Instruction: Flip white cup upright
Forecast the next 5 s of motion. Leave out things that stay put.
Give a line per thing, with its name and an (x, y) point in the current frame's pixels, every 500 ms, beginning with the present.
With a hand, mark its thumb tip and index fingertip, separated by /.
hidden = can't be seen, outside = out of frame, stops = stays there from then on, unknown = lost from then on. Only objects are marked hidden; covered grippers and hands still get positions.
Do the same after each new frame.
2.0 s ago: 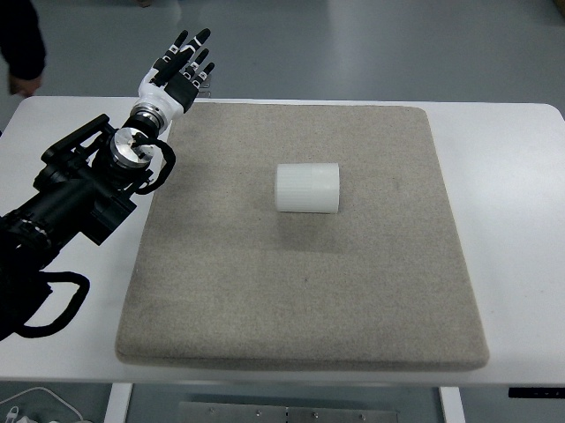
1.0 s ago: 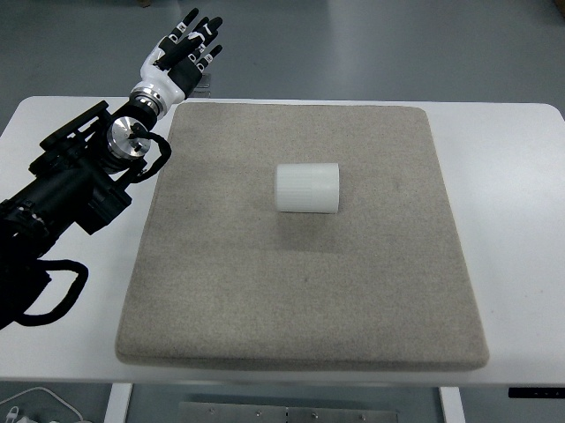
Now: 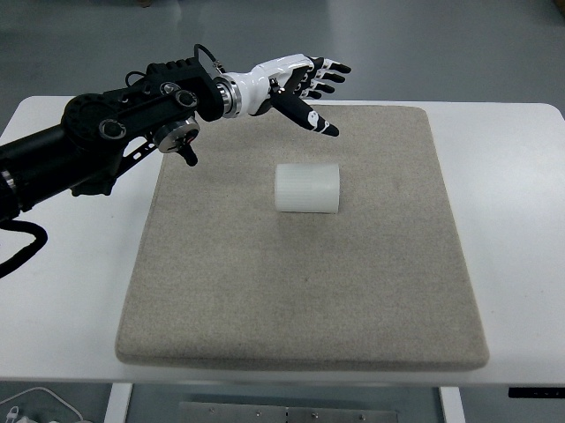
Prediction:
white cup: (307, 188) (307, 188) (307, 188) (306, 189) (306, 189) (306, 189) (304, 187) (307, 165) (316, 127) (296, 118) (274, 111)
black and white robot hand: (337, 133)/(350, 70) (313, 181)/(342, 121) (316, 201)/(351, 146) (315, 213)/(351, 160) (310, 210)/(344, 159) (310, 215)/(344, 167) (308, 213)/(342, 169) (314, 185)/(340, 140) (326, 142)/(342, 91) (305, 131)/(311, 78) (281, 122)/(278, 67)

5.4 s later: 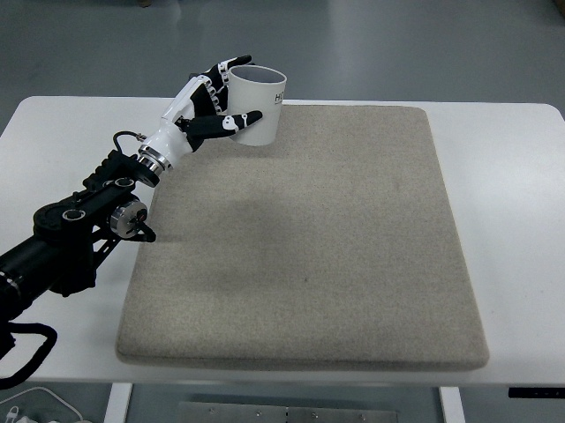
white cup: (255, 105) (252, 120) (257, 137) (256, 153) (258, 155) (261, 156) stops
black and white robot hand: (260, 115)/(250, 58) (258, 130)/(248, 75) (263, 149)/(256, 94) (261, 163)/(255, 110) (262, 163)/(254, 106) (263, 163)/(253, 103) (265, 159)/(254, 97) (268, 126)/(258, 58) (247, 50)/(229, 1) (178, 2)/(142, 0) (177, 31)/(146, 10)

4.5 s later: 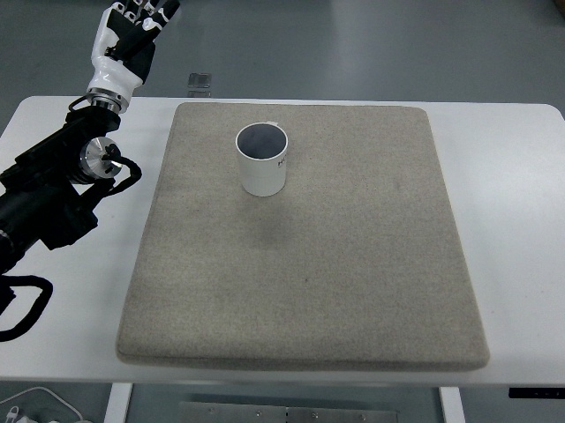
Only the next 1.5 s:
black and white robot hand: (177, 2)/(141, 0) (177, 31)/(146, 10) (175, 33)/(152, 27) (173, 35)/(158, 41)

